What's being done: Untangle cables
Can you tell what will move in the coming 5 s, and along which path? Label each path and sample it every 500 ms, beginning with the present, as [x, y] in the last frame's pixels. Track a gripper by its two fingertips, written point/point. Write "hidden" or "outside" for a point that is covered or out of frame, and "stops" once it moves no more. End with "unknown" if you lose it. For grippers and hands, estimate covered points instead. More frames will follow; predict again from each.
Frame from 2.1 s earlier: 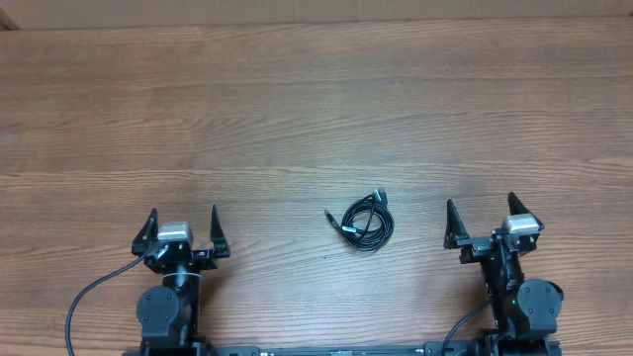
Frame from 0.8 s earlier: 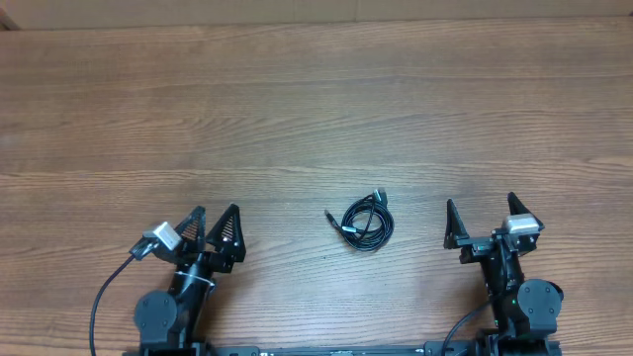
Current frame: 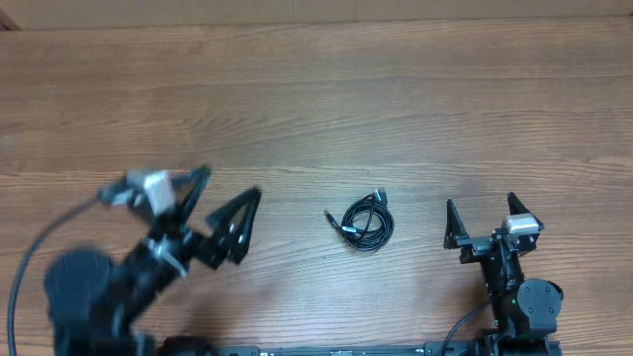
short black cable: [364, 222] [364, 222] [364, 222] [364, 222] [369, 216] [383, 187] [359, 156] [334, 124] [324, 146] [316, 167] [317, 181]
long black cable: [368, 222] [368, 222] [368, 222] [368, 222] [371, 219] [379, 202] [362, 196] [345, 189] stops
robot's left gripper: [211, 170]/[255, 189] [289, 175]/[322, 177] [332, 190]/[375, 209] [353, 202]/[384, 211] [372, 205]/[372, 205] [424, 148]/[424, 148] [373, 90]/[373, 90] [324, 23]/[324, 23] outside [314, 87]/[314, 88] [301, 141]/[301, 141]
robot's right gripper: [452, 200]/[507, 193] [452, 200]/[507, 193] [452, 200]/[507, 193] [452, 200]/[507, 193] [452, 200]/[507, 193] [452, 200]/[507, 193] [452, 200]/[507, 193] [452, 200]/[507, 193] [452, 200]/[507, 193] [452, 200]/[507, 193] [412, 227]/[453, 200]

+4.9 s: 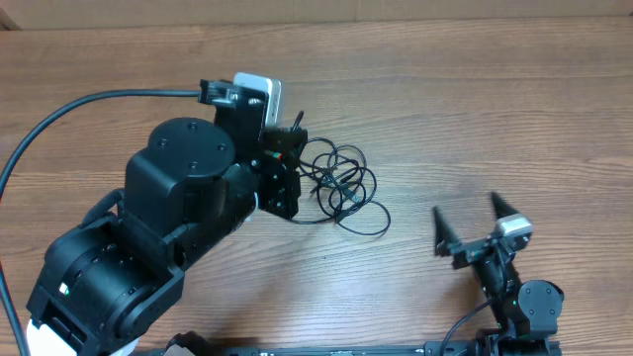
robot's left gripper: [301, 138]/[302, 138] [317, 147]/[317, 147] [319, 150]/[319, 150] [320, 150]/[320, 150] [318, 146]/[318, 146] [306, 145]/[306, 145] [313, 150]/[313, 150] [302, 151]/[302, 151] [220, 148]/[247, 142] [214, 157]/[283, 156] [231, 141]/[295, 150]
robot's right gripper: [434, 208]/[484, 192] [402, 298]/[415, 238] [441, 263]/[473, 211] [471, 197]/[521, 182] [374, 230]/[416, 203] [313, 210]/[355, 172] [311, 188]/[357, 155] [329, 164]/[329, 164] [324, 172]/[324, 172] [323, 164]/[323, 164] [335, 158]/[335, 158]

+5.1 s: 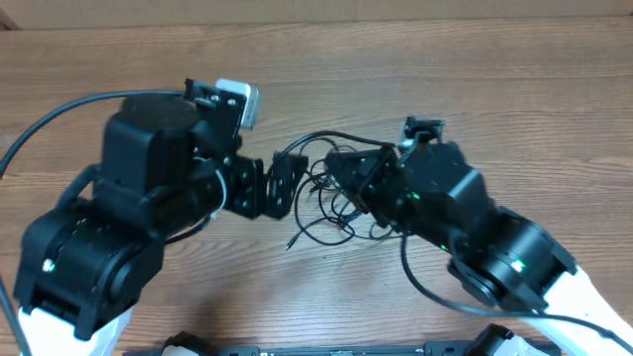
short black cable: [320, 184] [302, 176] [311, 192] [310, 199] [309, 196] [312, 187] [305, 183] [300, 177] [299, 179] [298, 180] [300, 166]
robot's left gripper: [242, 144]/[303, 162] [165, 164]/[229, 157] [239, 187]/[286, 197] [279, 165]/[312, 180] [226, 145]/[259, 134] [264, 162]/[283, 174] [265, 169]/[285, 186] [274, 176]/[293, 193] [273, 177]/[284, 186] [279, 178]/[279, 178] [273, 132]/[273, 132]
robot's right gripper: [330, 161]/[330, 161] [318, 176]/[318, 176] [318, 176]/[318, 176] [327, 180]/[327, 180] [323, 184]/[323, 184] [324, 170]/[324, 170] [302, 168]/[302, 168] [293, 163]/[293, 163] [291, 167]/[291, 167] [312, 169]/[312, 171] [339, 153]/[351, 205]

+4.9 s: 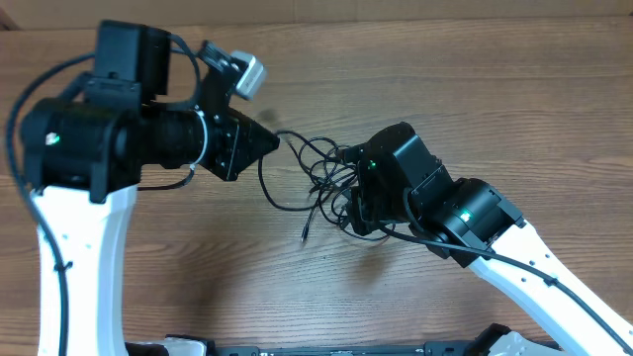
short black cable: [299, 176] [304, 127] [288, 87] [285, 67] [262, 48] [269, 42] [139, 57] [94, 99] stops
robot's left gripper: [275, 141]/[275, 141] [265, 81]/[265, 81] [252, 26]/[253, 26] outside outside outside outside [8, 67]/[48, 33] [58, 137]/[98, 108] [70, 156]/[103, 132] [79, 151]/[101, 135]
robot's right gripper: [340, 156]/[348, 203] [341, 173]/[375, 215] [380, 210]/[428, 241] [375, 195]/[421, 226] stops

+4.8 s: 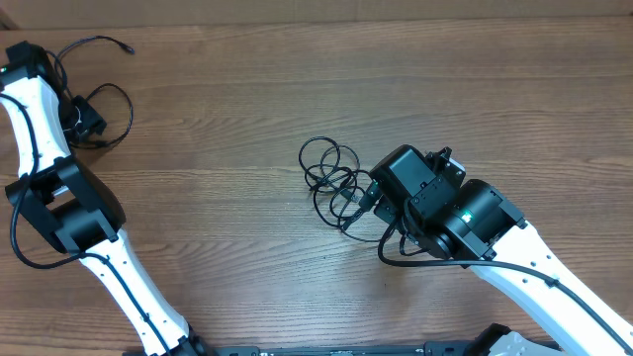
short black cable: [94, 99] [97, 95] [100, 66] [103, 70] [103, 71] [105, 67] [111, 60] [112, 60] [113, 60] hidden hidden
robot's left gripper: [78, 150]/[100, 133] [97, 144]/[100, 141] [101, 44]/[101, 44] [104, 94]/[118, 67] [93, 124]/[118, 99] [116, 113]/[134, 95] [134, 91]/[144, 81] [91, 61]/[118, 29] [108, 89]/[126, 52] [205, 54]/[235, 30] [264, 41]/[316, 39]
robot's right gripper: [375, 194]/[422, 225] [375, 194]/[422, 225] [375, 194]/[422, 225] [375, 194]/[422, 225] [375, 194]/[422, 225] [375, 194]/[421, 225] [375, 194]/[421, 225] [375, 194]/[421, 225] [375, 194]/[421, 225] [370, 198]/[417, 229] [387, 220]/[439, 248]

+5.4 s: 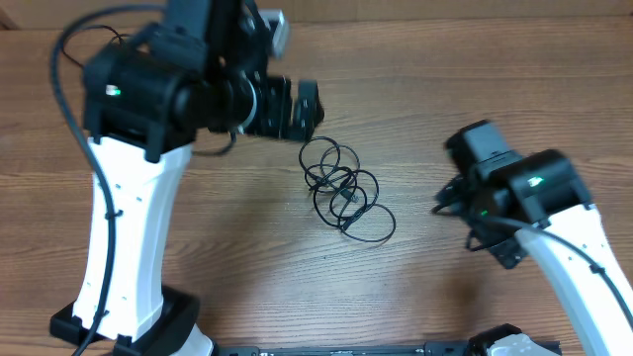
long black cable: [342, 189] [342, 189] [342, 189] [342, 189] [345, 189] [349, 189] [334, 180] [319, 170] [307, 173] [297, 187] [292, 195]
robot's left gripper: [262, 115]/[321, 122] [279, 174]/[318, 183] [298, 183]/[328, 189] [308, 183]/[333, 189] [316, 179]/[336, 185] [326, 184]/[327, 184] [365, 116]/[365, 116] [325, 53]/[325, 53] [276, 27]/[276, 27] [233, 83]/[233, 83] [131, 126]/[131, 126]
robot's right gripper: [459, 203]/[504, 245] [505, 198]/[536, 250] stops

